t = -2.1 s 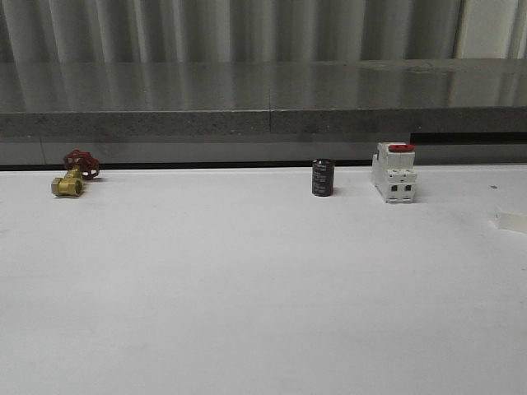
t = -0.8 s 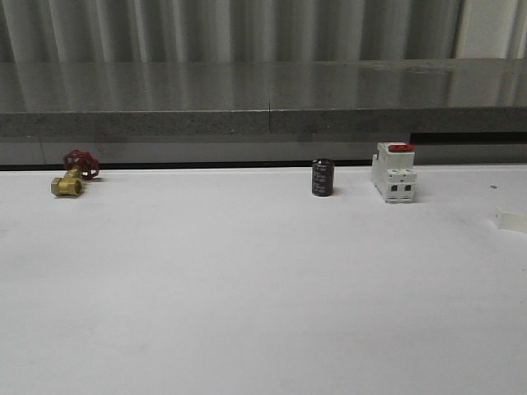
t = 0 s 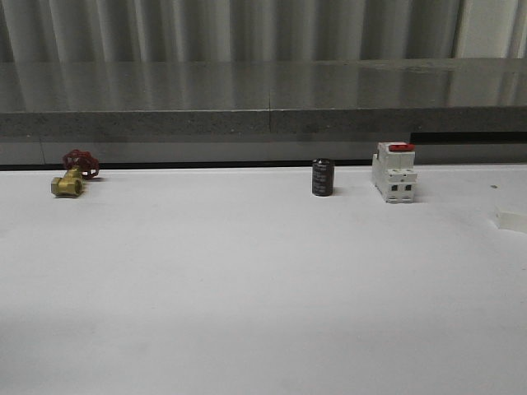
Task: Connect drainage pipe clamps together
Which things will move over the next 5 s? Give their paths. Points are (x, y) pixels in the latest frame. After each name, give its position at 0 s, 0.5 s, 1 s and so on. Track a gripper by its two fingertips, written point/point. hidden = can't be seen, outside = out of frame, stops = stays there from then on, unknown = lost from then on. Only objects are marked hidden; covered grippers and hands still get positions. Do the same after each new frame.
white half-ring pipe clamp: hidden hidden hidden hidden hidden hidden (113, 216) (152, 236) (164, 244) (164, 246) (165, 248)
robot's left gripper: outside outside outside outside outside outside (51, 205)/(65, 204) (130, 246)/(143, 244) (117, 241)/(158, 236) (87, 141)/(89, 141) outside

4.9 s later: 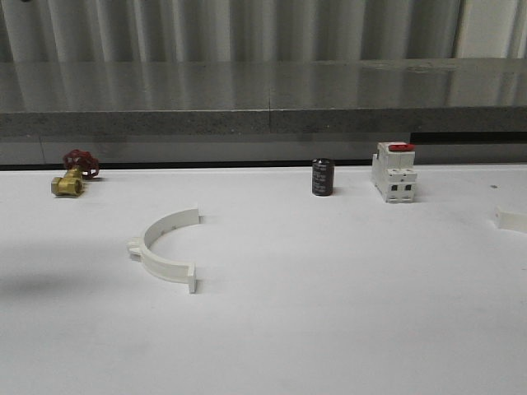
white half-ring pipe clamp: (514, 221) (514, 221) (514, 221) (514, 221) (514, 221) (514, 221) (514, 221) (513, 221) (510, 222) (466, 207) (410, 188)
robot's right gripper: outside outside outside outside outside outside outside outside outside outside (498, 172)/(522, 174)

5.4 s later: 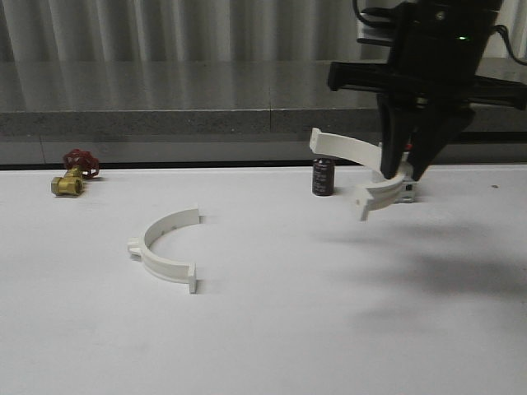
white half-ring pipe clamp: (364, 171) (282, 207) (245, 228) (238, 239) (233, 246) stops
robot's right gripper: (390, 174)/(412, 176) (290, 198)/(310, 200) (261, 232)/(279, 233) (257, 239)/(275, 240) (240, 238)/(275, 241) (233, 206)/(264, 203) (314, 117)/(314, 117) (445, 33)/(445, 33) outside outside outside

